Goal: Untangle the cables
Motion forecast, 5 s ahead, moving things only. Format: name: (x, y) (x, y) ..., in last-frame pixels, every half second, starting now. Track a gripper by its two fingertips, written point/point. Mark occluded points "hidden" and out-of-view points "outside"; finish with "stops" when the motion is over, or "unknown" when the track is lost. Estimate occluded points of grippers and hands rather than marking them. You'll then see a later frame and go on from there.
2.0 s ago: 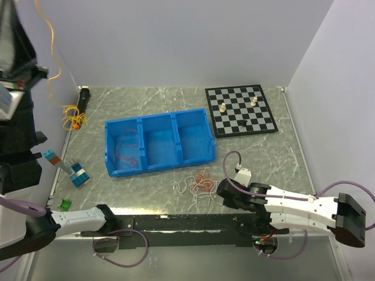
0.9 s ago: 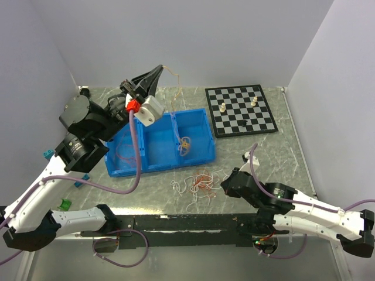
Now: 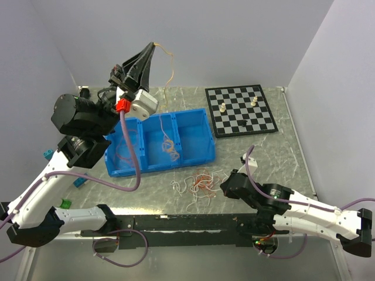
yellow cable: (166, 91) (170, 92) (179, 94) (175, 88) (154, 40) (162, 71) (183, 109) (168, 125) (170, 138) (164, 139) (166, 139)
yellow cable: (171, 149) (169, 143) (187, 155) (184, 162) (190, 172) (190, 169) (201, 163) (204, 165) (204, 166) (199, 162) (163, 143)
robot's left gripper: (155, 44)/(155, 44) (159, 46)/(159, 46) (161, 49)/(161, 49) (157, 45)/(157, 45) (132, 5)/(132, 5) (146, 41)/(146, 41) (168, 92)/(168, 92) (161, 88)/(161, 88) (158, 122)/(158, 122) (153, 99)/(170, 116) (110, 76)/(138, 90)
robot's right gripper: (222, 186)/(222, 186) (200, 173)/(213, 169) (178, 161)/(193, 150) (184, 153)/(187, 151) (189, 161)/(190, 161) (190, 159)/(190, 158) (203, 151)/(203, 151) (206, 153)/(206, 153) (210, 154)/(210, 154) (204, 153)/(204, 153) (163, 127)/(164, 127)

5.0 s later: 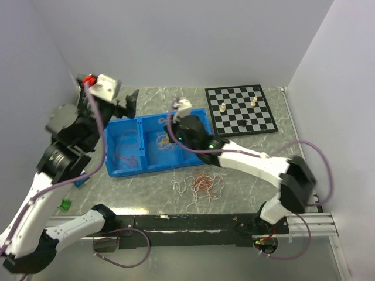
yellow cable: (165, 140) (158, 156) (162, 153) stops
red-orange cable: (203, 184) (203, 184) (203, 184) (203, 184) (203, 184) (203, 185) (204, 186) (205, 184) (211, 170) (177, 130) (161, 89)
red-orange cable: (202, 183) (202, 183) (202, 183) (203, 183) (203, 184) (202, 185) (202, 186) (203, 185) (208, 177) (199, 180) (199, 181)
robot's left gripper: (112, 75)/(140, 89) (127, 91)/(150, 107) (171, 153)/(174, 176) (188, 165)/(187, 185) (191, 165)/(191, 184) (194, 172)/(193, 180) (198, 173)/(195, 181) (198, 175)/(197, 178) (206, 149)/(206, 149) (160, 92)/(160, 92) (129, 63)/(129, 63)
robot's right gripper: (165, 127)/(165, 127) (160, 139)/(175, 134) (207, 171)/(220, 169) (212, 176)/(221, 177) (211, 176)/(211, 176) (213, 181)/(213, 181) (217, 185)/(217, 185) (218, 185)/(218, 185) (220, 183)/(220, 183) (222, 188)/(222, 188) (221, 191)/(221, 191)

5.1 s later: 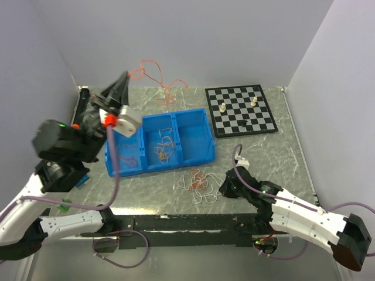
red-orange cable: (159, 85) (126, 131) (130, 146) (124, 129) (124, 137) (125, 145) stops
red-orange cable: (199, 181) (199, 181) (199, 181) (199, 181) (199, 181) (199, 181) (203, 182) (214, 186) stops
white cable: (198, 183) (198, 183) (198, 183) (198, 183) (198, 183) (198, 183) (205, 183) (220, 185) stops
white cable: (206, 190) (206, 190) (206, 190) (206, 190) (206, 190) (206, 190) (211, 190) (219, 194) stops
robot's left gripper: (131, 72)/(131, 72) (117, 95)/(117, 95) (116, 121)/(116, 121) (106, 97)/(106, 97) (112, 122)/(112, 122) (115, 125)/(129, 136) (174, 144)/(177, 166) (204, 160)/(201, 179) (211, 183)/(206, 195) (207, 179)/(204, 195) (206, 181)/(203, 195)
robot's right gripper: (220, 190)/(220, 190) (220, 183)/(220, 183) (220, 183)/(220, 183) (219, 184)/(219, 184) (219, 184)/(219, 184) (219, 184)/(219, 184) (220, 172)/(220, 172) (234, 175)/(234, 175) stops

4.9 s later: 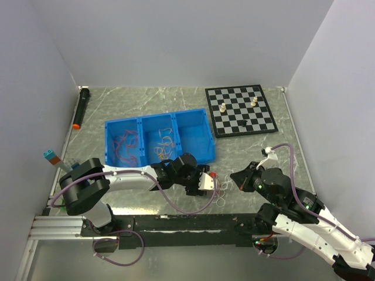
red-orange cable: (213, 185) (212, 185) (207, 177) (198, 162) (183, 154) (157, 155) (133, 154) (128, 145) (128, 148) stops
white cable: (223, 184) (223, 184) (215, 183) (201, 181) (193, 182) (196, 188) (198, 194) (198, 194) (199, 193) (205, 190) (215, 185)
white cable: (220, 194) (220, 194) (215, 193) (208, 190) (204, 190) (207, 192) (209, 195) (209, 195) (210, 195) (214, 195) (219, 195)
robot's left gripper: (206, 177)/(204, 192) (208, 185)/(206, 193) (205, 185)/(205, 185) (205, 155)/(205, 155) (181, 107)/(181, 107) (118, 48)/(118, 48) (133, 118)/(133, 118) (116, 104)/(116, 104) (115, 119)/(131, 129) (174, 133)/(181, 155) (188, 179)/(186, 201)
robot's right gripper: (231, 175)/(231, 175) (231, 175)/(231, 175) (230, 175)/(230, 175) (223, 185)/(223, 185) (220, 192)/(220, 192) (220, 196)/(220, 196) (219, 191)/(219, 191) (220, 190)/(220, 190) (220, 189)/(220, 189) (222, 177)/(222, 177) (230, 176)/(230, 176)

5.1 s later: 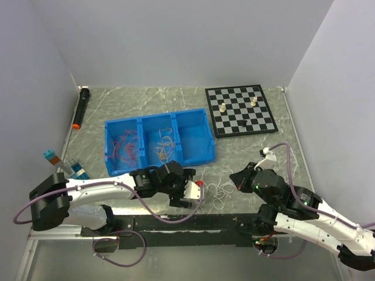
white cable: (216, 184) (231, 179) (225, 174) (224, 168) (222, 167) (220, 168) (220, 168) (224, 162) (220, 150) (213, 156) (204, 155)
white cable: (220, 194) (223, 196) (220, 197) (219, 195) (220, 194) (218, 195) (217, 197) (215, 197) (219, 194) (215, 196) (213, 198)
robot's left gripper: (190, 180)/(188, 201) (201, 174)/(202, 190) (213, 169)/(215, 189) (209, 170)/(212, 190) (206, 163)/(209, 180) (212, 179)/(210, 190) (207, 183)/(206, 186) (203, 175)/(203, 175) (173, 140)/(173, 140) (193, 141)/(194, 144) (204, 144)/(209, 162)
robot's right gripper: (231, 176)/(231, 176) (238, 159)/(238, 159) (234, 155)/(234, 155) (233, 148)/(233, 148) (228, 150)/(228, 150) (227, 152)/(227, 152) (228, 152)/(228, 152) (232, 151)/(232, 151) (244, 153)/(244, 153) (225, 148)/(225, 148) (208, 134)/(208, 134)

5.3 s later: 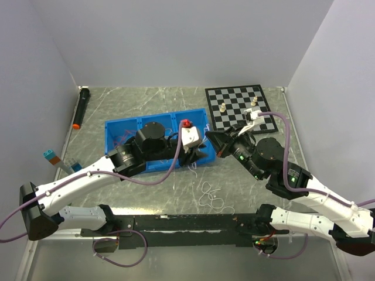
white cable: (199, 152) (195, 141) (191, 128) (189, 136) (192, 144) stops
white cable: (213, 199) (213, 199) (213, 199) (213, 199) (213, 199) (213, 199) (213, 199) (204, 173) (204, 145) (201, 139) (200, 136)
robot's left gripper: (206, 147)/(208, 155) (188, 117)/(201, 139) (137, 91)/(159, 111) (115, 74)/(144, 91) (108, 71)/(136, 82) (113, 79)/(138, 90) (116, 84)/(139, 96) (111, 86)/(135, 97) (107, 91)/(131, 102) (104, 94)/(128, 104) (104, 94)/(129, 104)
robot's right gripper: (207, 131)/(207, 131) (203, 105)/(203, 105) (192, 101)/(192, 101) (193, 109)/(193, 109) (192, 131)/(208, 129) (201, 190)/(219, 186) (209, 201)/(218, 199) (205, 167)/(205, 167) (198, 118)/(198, 118) (190, 111)/(190, 111) (184, 91)/(184, 91)

